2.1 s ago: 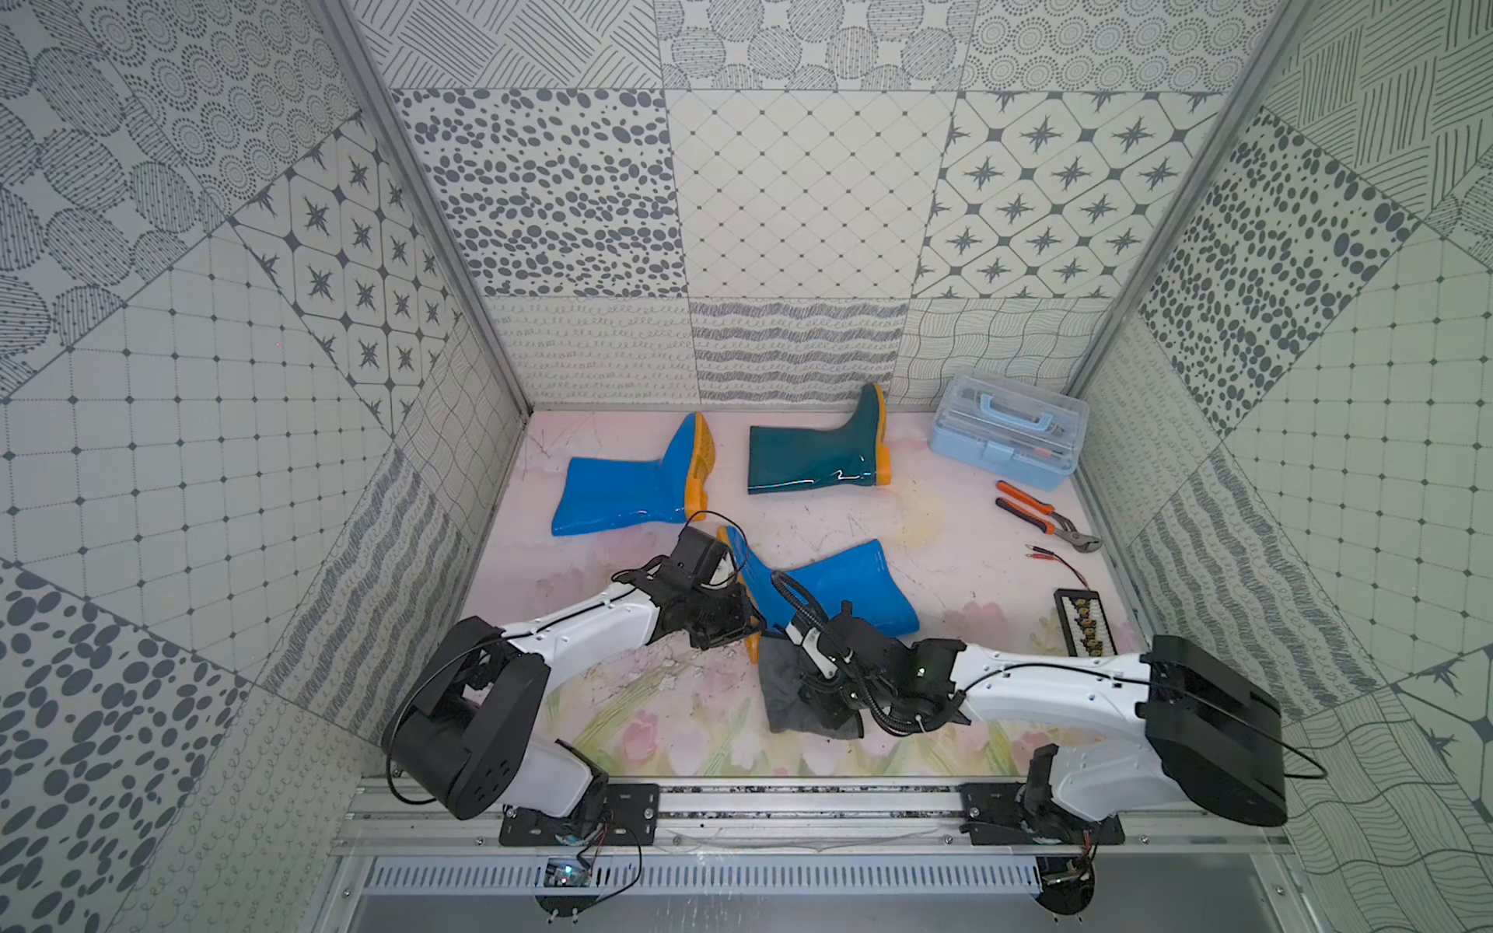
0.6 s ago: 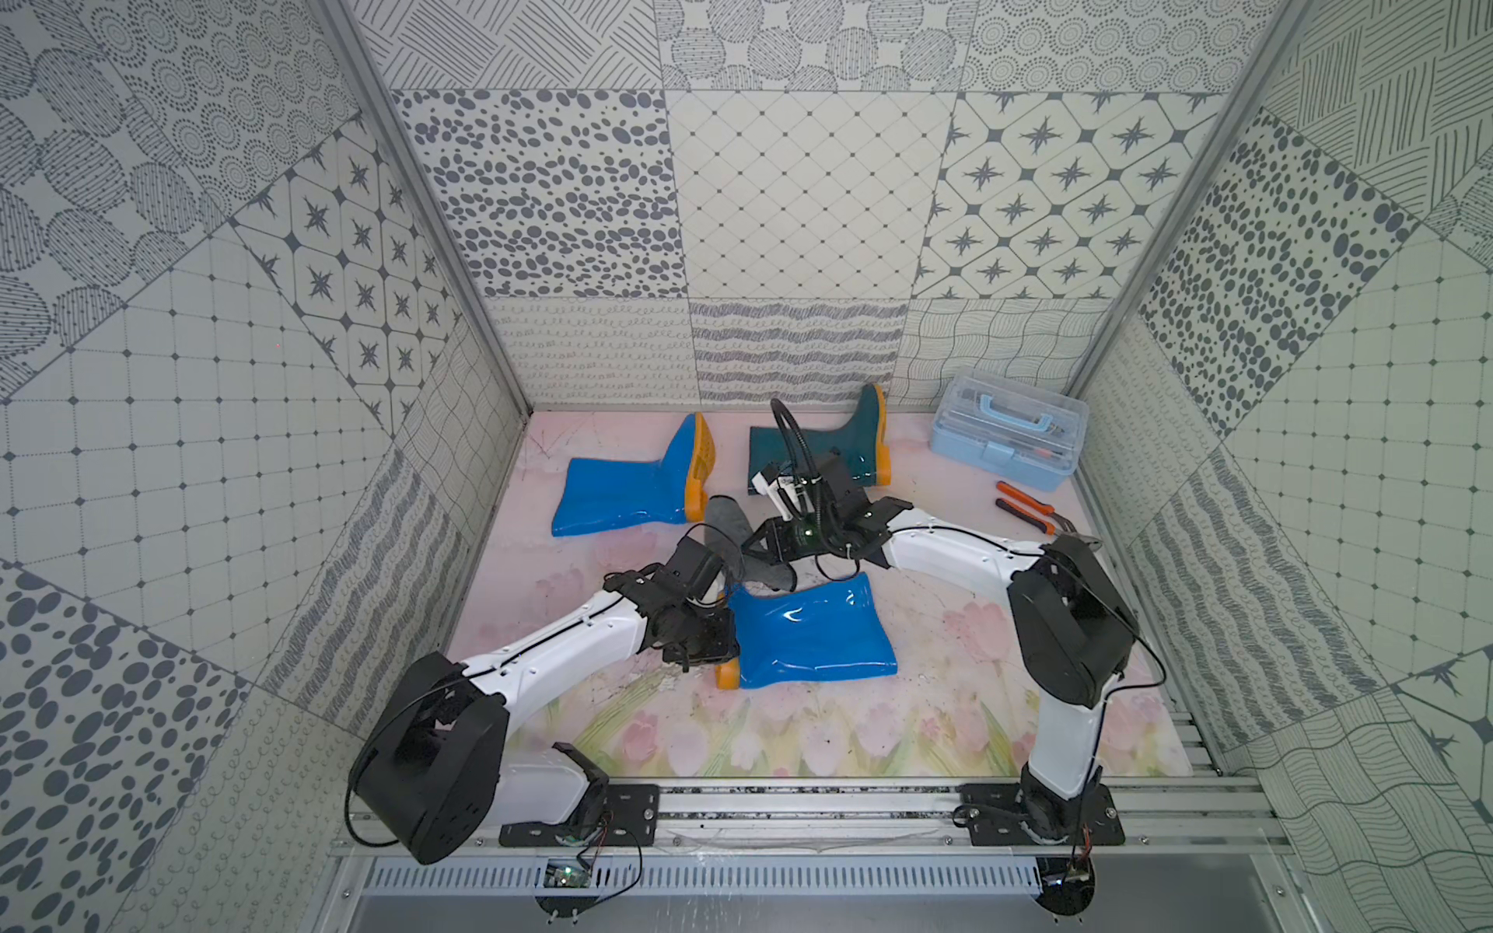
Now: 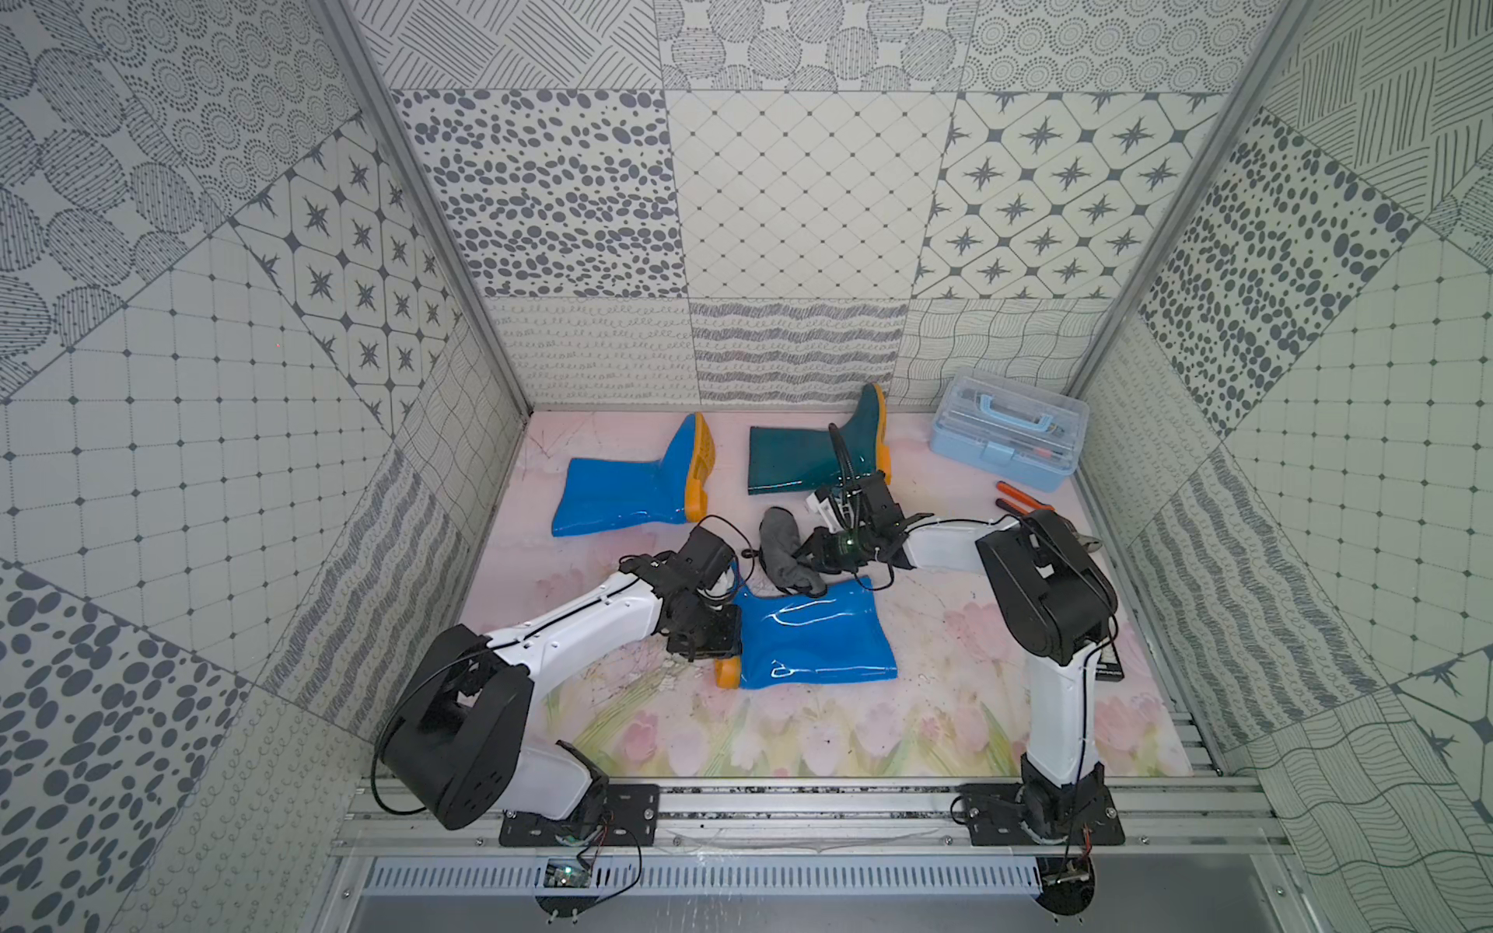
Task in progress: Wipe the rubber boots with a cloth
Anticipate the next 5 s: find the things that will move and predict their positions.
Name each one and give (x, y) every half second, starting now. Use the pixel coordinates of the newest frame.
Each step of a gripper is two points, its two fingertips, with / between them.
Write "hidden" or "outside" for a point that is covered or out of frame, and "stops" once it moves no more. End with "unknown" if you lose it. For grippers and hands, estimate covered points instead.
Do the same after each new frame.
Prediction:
grey cloth: (788, 550) (765, 590) (742, 548) (732, 560) (741, 592) (746, 631) (730, 592) (799, 557) (909, 539) (953, 576) (959, 583)
robot's right gripper: (790, 562)/(793, 563) (748, 599)/(751, 599) (733, 553)/(736, 553) (720, 568)/(723, 568) (731, 608)/(734, 608) (733, 653)/(737, 652) (713, 599)/(716, 599) (752, 546)/(755, 546) (925, 552)/(930, 553) (948, 566)/(986, 580) (953, 556)/(1002, 574)

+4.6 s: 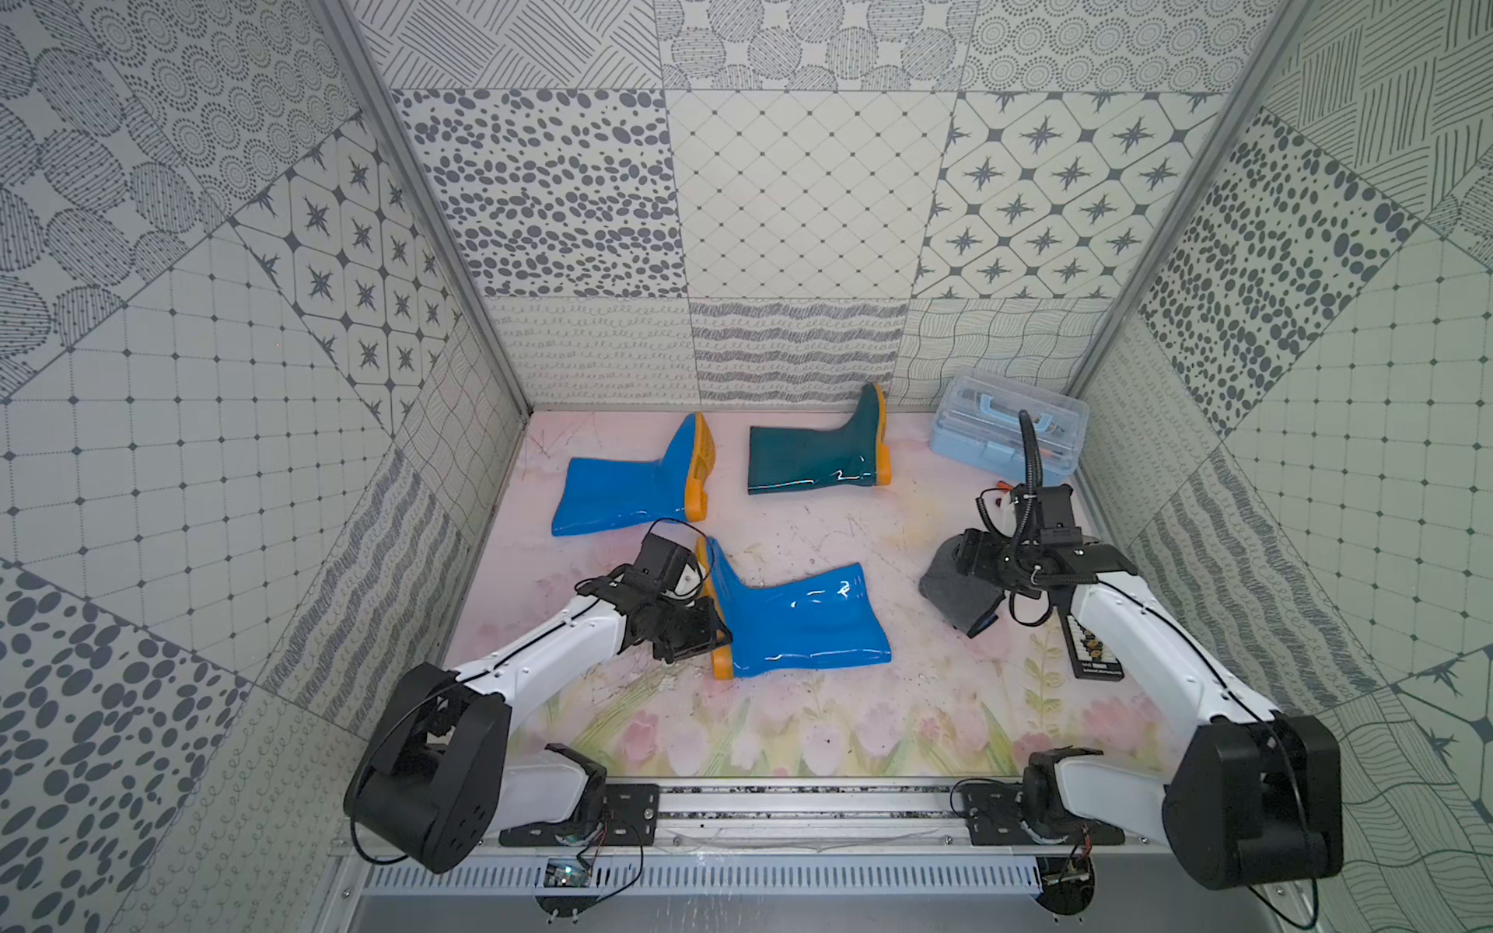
blue rubber boot: (788, 618) (788, 618) (788, 618) (786, 617) (783, 577) (803, 525) (847, 488) (895, 477) (932, 475) (938, 462) (942, 473)
robot's left gripper: (717, 644)/(730, 640) (719, 643)/(732, 639) (720, 645)/(732, 641) (718, 644)/(731, 641) (724, 630)/(739, 625) (722, 631)/(740, 626) (752, 591)/(768, 586) (825, 534)/(840, 531) (893, 519)/(908, 517) (903, 521)/(917, 519) (880, 530)/(895, 528)
robot's right gripper: (955, 553)/(1001, 569) (926, 577)/(972, 592) (868, 644)/(901, 660) (871, 634)/(873, 635) (849, 546)/(851, 547) (842, 491)/(844, 491) (861, 421)/(863, 421) (921, 410)/(923, 410) (939, 414)/(941, 414) (933, 420)/(937, 420) (926, 436)/(948, 437)

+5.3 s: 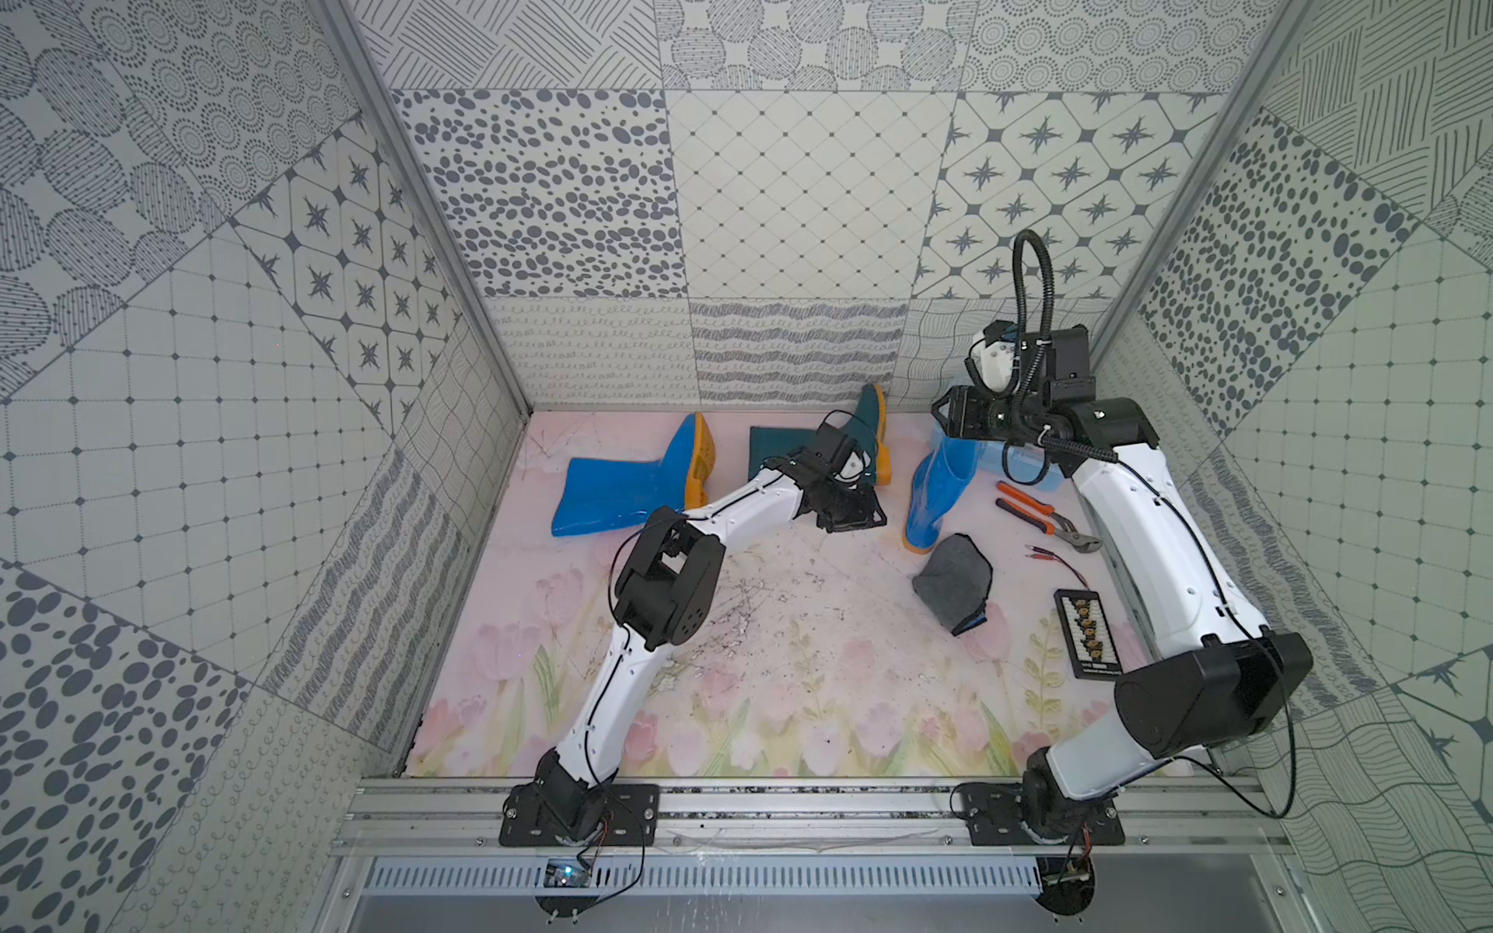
dark green rubber boot: (826, 450) (826, 450) (826, 450) (828, 456) (826, 463) (826, 466) (825, 467) (818, 482) (799, 549) (777, 607) (777, 608)
robot's left gripper: (873, 522)/(889, 520) (782, 469)/(806, 462) (747, 479)/(767, 470) (764, 491)/(765, 491) (759, 525)/(765, 520) (762, 522)/(773, 510) (791, 509)/(794, 506) (791, 521)/(791, 521) (758, 586)/(759, 585) (716, 671)/(717, 671) (714, 670)/(715, 670)
robot's right gripper: (932, 408)/(962, 410) (870, 388)/(907, 378) (825, 451)/(859, 443) (825, 466)/(858, 459) (811, 497)/(844, 490) (804, 495)/(838, 487) (805, 496)/(838, 488) (839, 522)/(874, 514) (935, 582)/(983, 591) (940, 569)/(986, 594) (949, 584)/(968, 597)

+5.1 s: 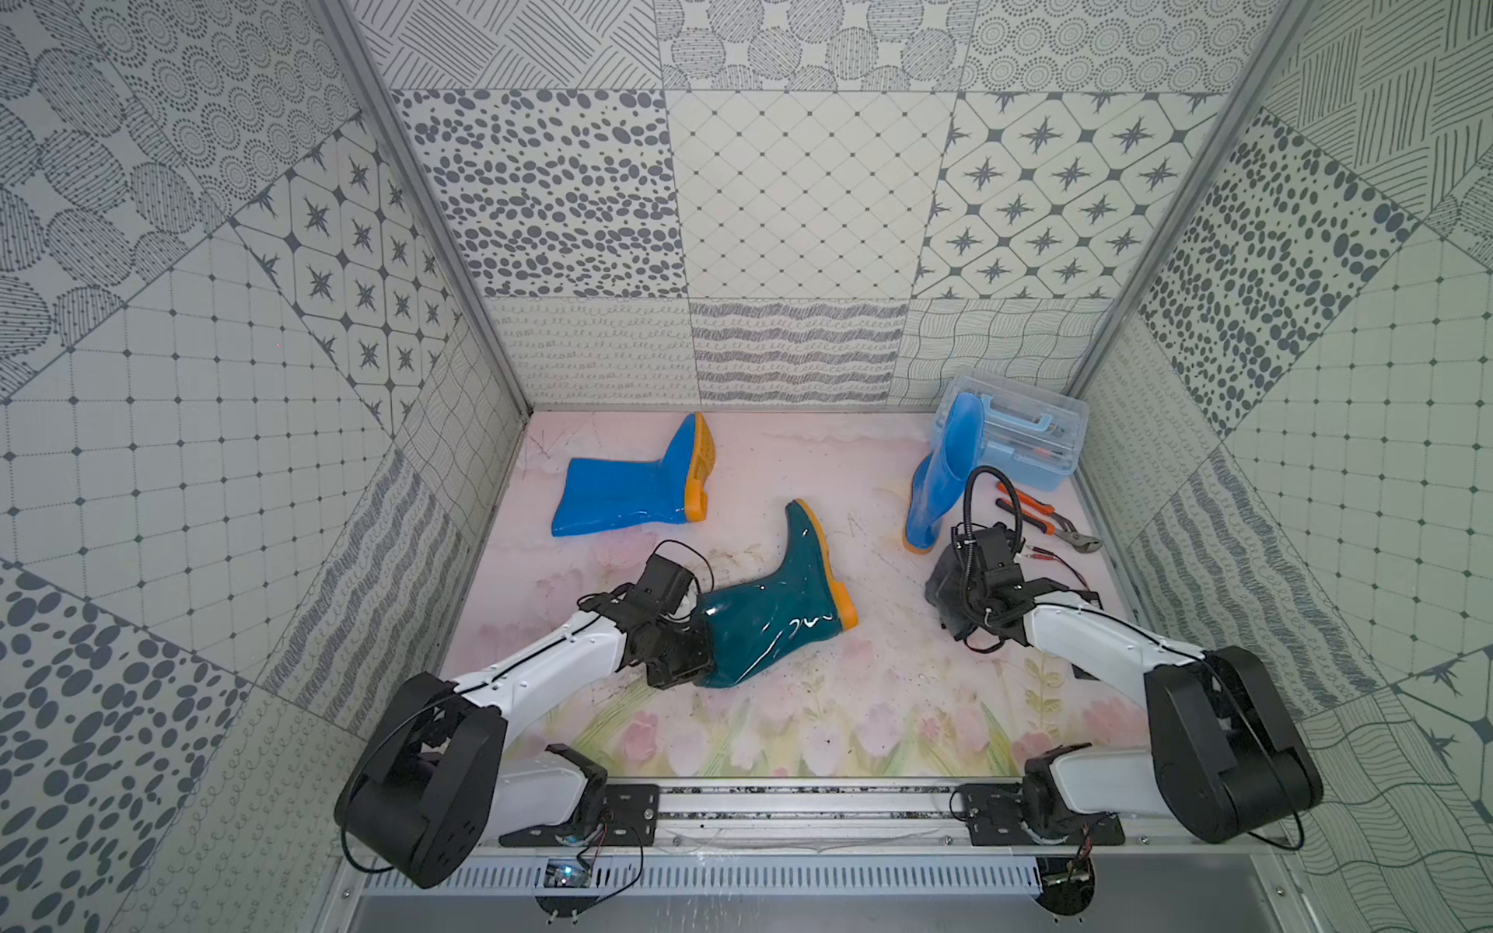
grey cloth: (959, 585) (928, 653) (926, 646) (848, 579) (799, 516) (782, 541) (723, 588) (716, 594) (729, 578) (765, 531) (773, 533)
robot's left gripper: (713, 669)/(714, 669) (700, 671)/(711, 667) (668, 669)/(690, 656) (693, 655)/(696, 651) (693, 639)/(694, 638) (692, 641)/(693, 640) stops
robot's right gripper: (956, 591)/(963, 596) (921, 647)/(962, 665) (922, 644)/(928, 646) (831, 579)/(838, 578) (804, 519)/(811, 518) (801, 555)/(808, 553) (726, 609)/(732, 607) (783, 572)/(789, 571) (699, 609)/(705, 607) (782, 543)/(788, 541) (776, 551)/(781, 547)

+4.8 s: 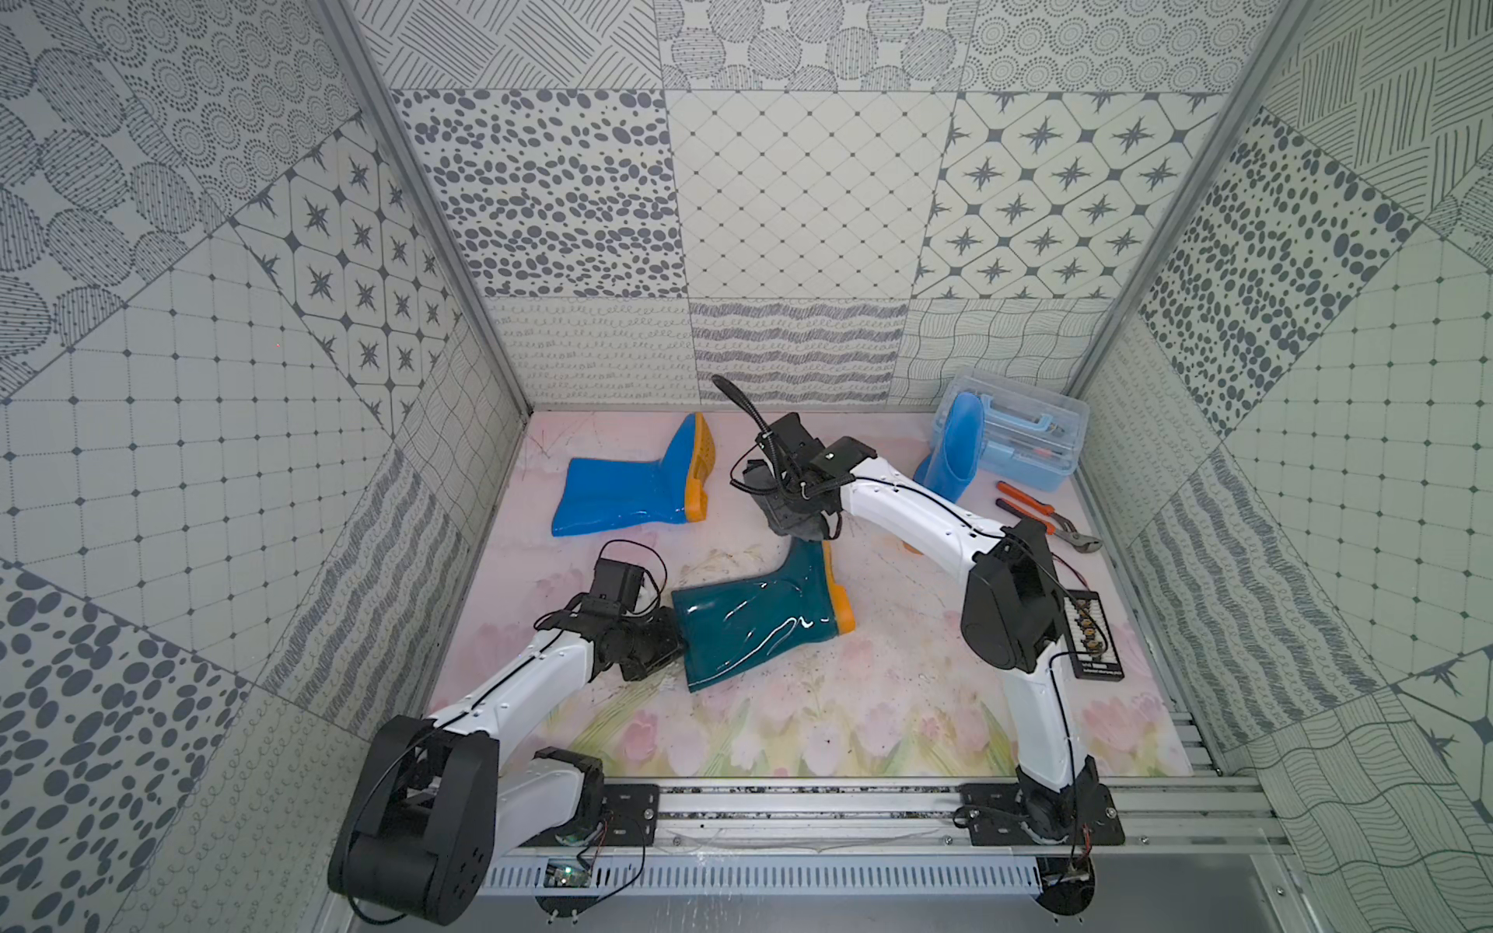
grey cloth: (786, 499) (767, 563) (781, 567) (785, 586) (784, 614) (757, 644) (744, 655) (754, 655) (797, 644) (825, 629) (807, 598)
robot's right gripper: (786, 508)/(792, 505) (749, 575)/(755, 572) (733, 617)/(740, 615) (783, 595)/(789, 594) (737, 647)/(743, 645) (775, 629)/(782, 628) (732, 664)/(738, 662) (783, 634)/(790, 633) (788, 655)/(794, 654) (823, 631)/(829, 631) (807, 601)/(814, 600)

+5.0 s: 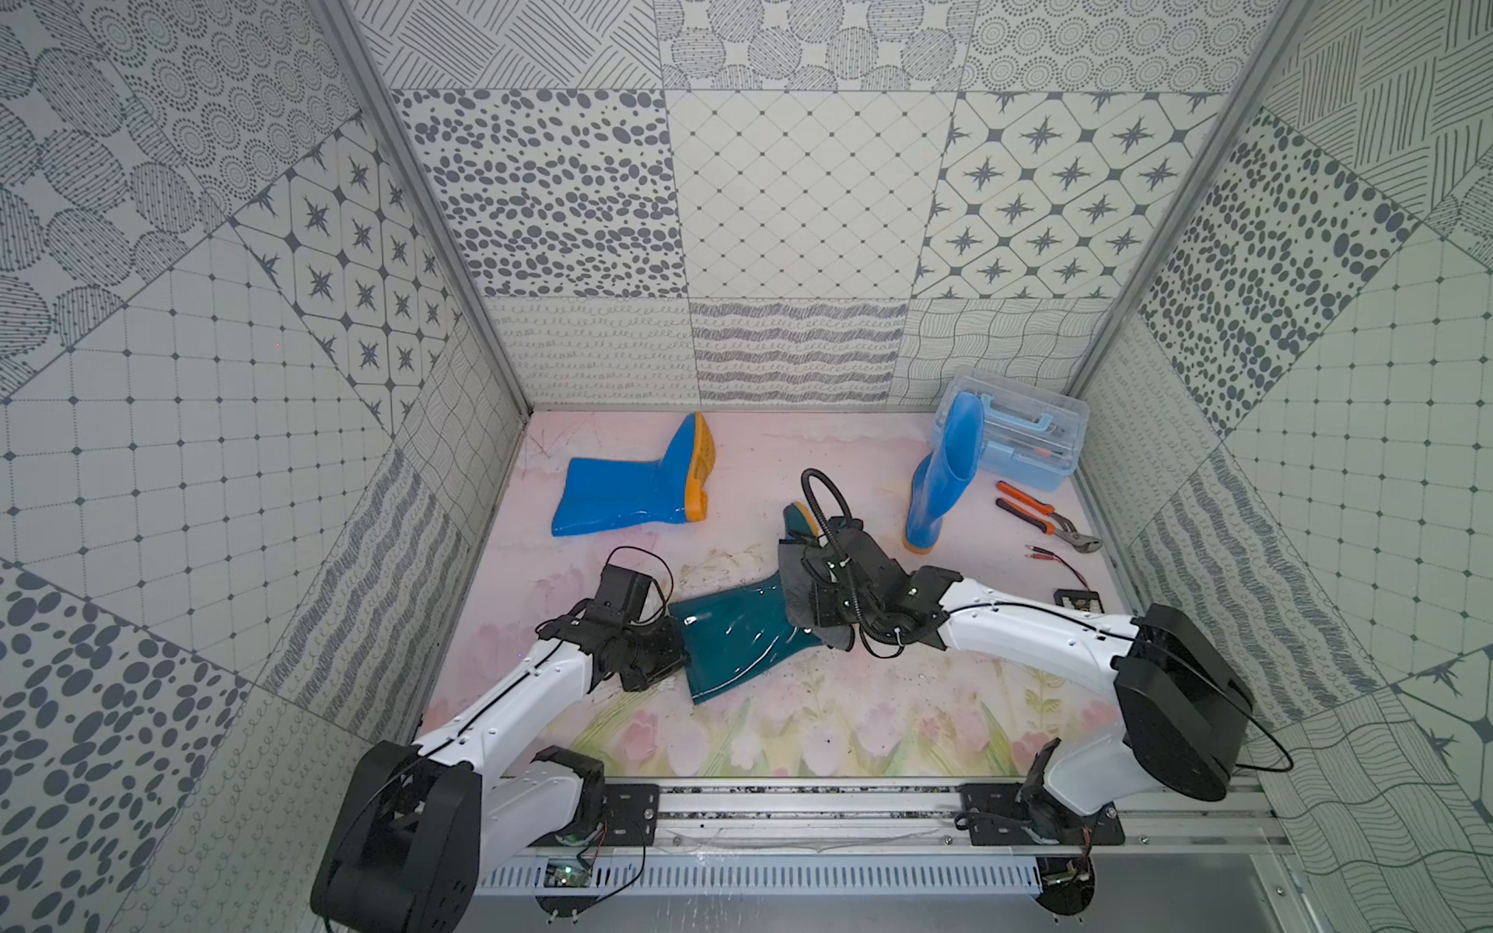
grey cloth: (812, 592) (744, 680) (781, 686) (799, 664) (753, 680) (798, 639) (813, 610) (818, 587) (825, 602) (827, 594) (822, 552)
robot's right gripper: (809, 599)/(816, 598) (744, 684)/(750, 680) (801, 682)/(807, 679) (782, 681)/(788, 677) (765, 684)/(770, 681) (824, 656)/(830, 654) (798, 530)/(804, 530) (802, 531)/(809, 530) (823, 614)/(830, 614) (830, 647)/(837, 646) (812, 539)/(819, 539)

